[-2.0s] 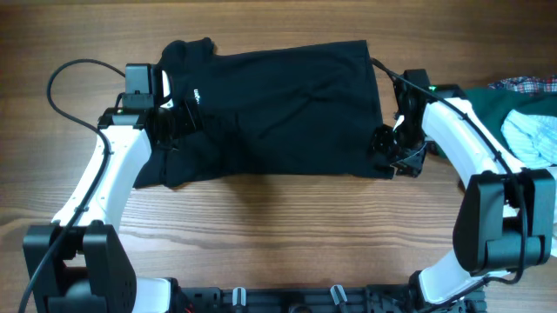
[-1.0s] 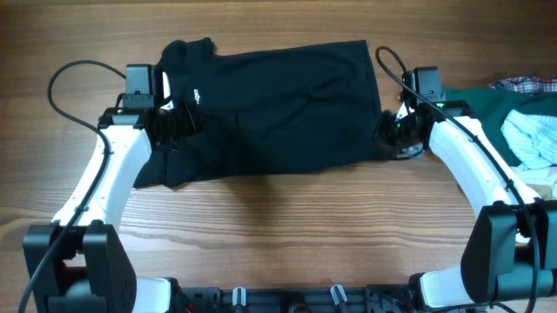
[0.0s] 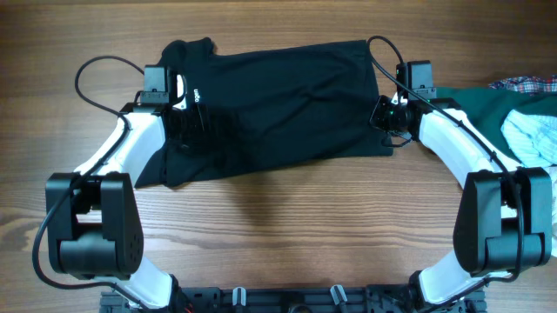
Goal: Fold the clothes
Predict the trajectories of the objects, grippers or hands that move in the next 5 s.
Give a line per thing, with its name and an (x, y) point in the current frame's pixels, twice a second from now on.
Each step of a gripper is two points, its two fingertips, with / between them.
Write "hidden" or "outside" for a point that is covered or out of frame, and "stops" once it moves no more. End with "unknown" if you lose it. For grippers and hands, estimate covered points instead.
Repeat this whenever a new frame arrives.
robot's left gripper: (178, 126)/(206, 120) (180, 116)/(197, 115) (175, 117)/(175, 117) (162, 117)/(165, 117) (140, 113)/(164, 103) (151, 65)/(166, 58) (160, 80)/(186, 67) (157, 61)/(186, 48) (160, 72)/(180, 65) (133, 91)/(170, 83) (133, 60)/(175, 50)
robot's right gripper: (382, 119)/(382, 119) (382, 120)/(382, 121) (385, 124)/(385, 124) (380, 115)/(391, 119) (375, 102)/(404, 111) (360, 81)/(386, 87) (358, 49)/(381, 55) (359, 67)/(383, 76) (380, 36)/(411, 40) (347, 67)/(382, 66) (340, 61)/(378, 58)

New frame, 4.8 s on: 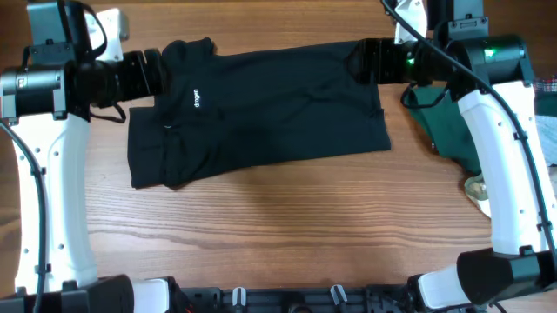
robot's left gripper: (129, 81)/(170, 73) (146, 54)/(183, 45) (154, 41)/(183, 39) (187, 52)/(187, 52) (171, 53)/(172, 53) (175, 89)/(188, 89) (165, 77)/(192, 78) (182, 84)/(182, 84) (169, 100)/(170, 100) (163, 102)/(189, 101) (199, 136)/(199, 136)
robot's right gripper: (346, 64)/(385, 62) (335, 63)/(372, 67) (336, 81)/(372, 87) (337, 86)/(373, 93) (337, 86)/(373, 92) (338, 87)/(374, 92) (338, 87)/(374, 92) (339, 87)/(375, 91) (339, 87)/(375, 91) (339, 87)/(375, 91) (330, 67)/(360, 68)

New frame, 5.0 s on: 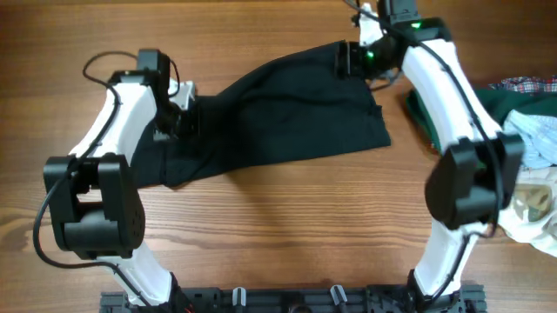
black t-shirt: (264, 117) (264, 117) (264, 117) (265, 120) (261, 124) (259, 127) stops
robot's left gripper: (199, 136)/(199, 136) (201, 148)/(201, 148) (201, 147)/(201, 147) (201, 144)/(201, 144) (201, 143)/(201, 143) (201, 143)/(202, 143) (198, 159)/(198, 159) (193, 115)/(194, 115) (194, 97)/(195, 97) (219, 123)/(219, 123) (203, 105)/(204, 105)
robot's right gripper: (330, 67)/(360, 68) (324, 57)/(350, 60) (330, 60)/(341, 61) (354, 51)/(355, 51) (363, 83)/(363, 83) (386, 111)/(387, 111) (373, 105)/(387, 106) (347, 109)/(347, 109) (340, 122)/(340, 122) stops

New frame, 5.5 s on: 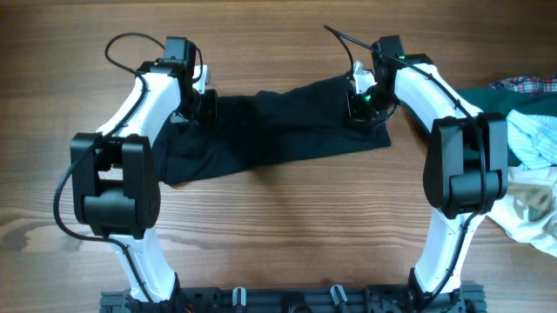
black t-shirt: (259, 129) (259, 129) (259, 129) (262, 131) (264, 131) (264, 131) (256, 130) (248, 130) stops
robot's left gripper: (210, 119)/(210, 119) (225, 158)/(225, 158) (204, 119)/(204, 119) (219, 143)/(219, 143) (221, 130)/(221, 130) (229, 163)/(229, 163) (194, 135)/(194, 135) (164, 133)/(164, 133) (164, 136)/(165, 135) (164, 137)/(166, 137) (147, 115)/(161, 110)
robot's right gripper: (344, 121)/(344, 122) (344, 121)/(344, 121) (344, 121)/(344, 121) (344, 121)/(344, 121) (344, 120)/(344, 120) (344, 120)/(344, 120) (346, 121)/(346, 121) (346, 105)/(346, 105) (330, 129)/(331, 129) (357, 110)/(357, 110) (363, 79)/(375, 81)

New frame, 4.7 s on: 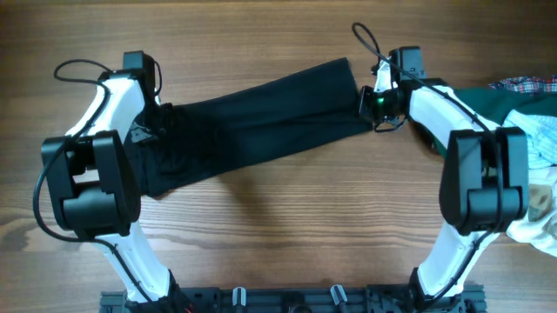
black t-shirt: (245, 127) (248, 129) (250, 131) (253, 134) (255, 134) (256, 135) (258, 135) (257, 135) (270, 134) (281, 134) (258, 136)
robot's left gripper: (163, 139)/(165, 139) (157, 107)/(162, 105) (154, 97)/(160, 95) (150, 98)/(157, 96) (154, 94)/(163, 92) (155, 96)/(165, 93) (155, 96)/(165, 93) (155, 97)/(165, 94) (155, 97)/(165, 94) (146, 87)/(161, 84) (130, 80)/(147, 78)
robot's right gripper: (358, 109)/(359, 110) (351, 88)/(371, 88) (325, 86)/(328, 86) (359, 121)/(359, 121) (350, 102)/(375, 106) (382, 125)/(404, 136) (368, 126)/(384, 133) (358, 126)/(368, 132) (375, 128)/(376, 128) (405, 100)/(406, 100) (285, 103)/(286, 102)

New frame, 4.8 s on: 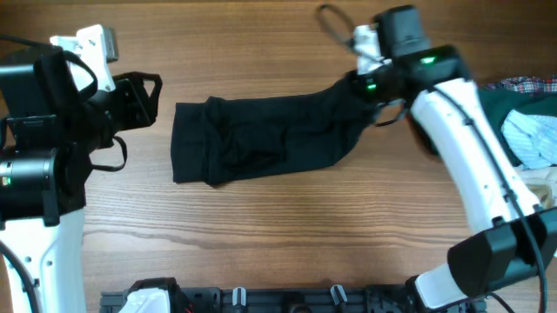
black t-shirt: (269, 134) (241, 140) stops
robot's left gripper: (143, 83)/(158, 80) (118, 100)/(136, 100) (121, 108)/(139, 107) (127, 105)/(145, 104) (129, 111)/(147, 110) (173, 100)/(174, 100) (218, 124)/(218, 124) (194, 122)/(194, 122) (214, 131)/(217, 131) (222, 177)/(223, 177) (201, 187)/(201, 187)
robot's right gripper: (344, 95)/(345, 95) (232, 134)/(233, 134) (210, 140)/(232, 124) (248, 134)/(248, 134) (184, 101)/(184, 101) (289, 98)/(290, 98) (288, 132)/(290, 132) (293, 147)/(294, 147) (289, 130)/(290, 129) (281, 117)/(281, 117) (315, 107)/(315, 107)

